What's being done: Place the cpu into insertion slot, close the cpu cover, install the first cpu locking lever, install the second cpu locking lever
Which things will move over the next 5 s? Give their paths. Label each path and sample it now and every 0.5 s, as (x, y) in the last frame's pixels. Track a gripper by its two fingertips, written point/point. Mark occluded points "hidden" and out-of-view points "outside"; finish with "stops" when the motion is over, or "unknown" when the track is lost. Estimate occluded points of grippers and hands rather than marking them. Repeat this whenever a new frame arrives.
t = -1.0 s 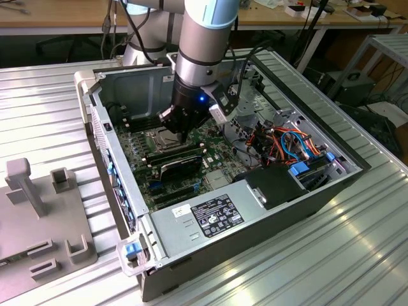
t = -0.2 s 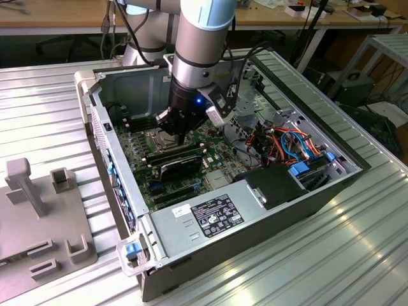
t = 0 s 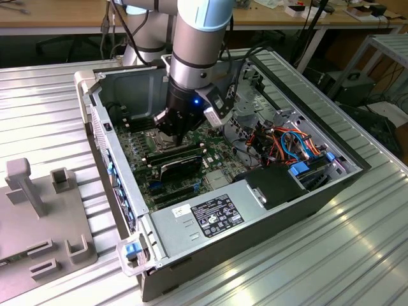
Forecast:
metal cpu locking lever: (175, 141) (173, 142) (172, 144) (170, 146) stops
gripper: (179, 141)/(178, 141) (175, 143)/(175, 143) (172, 145)/(171, 145) (167, 148)/(167, 148) (161, 149)/(160, 149) stops

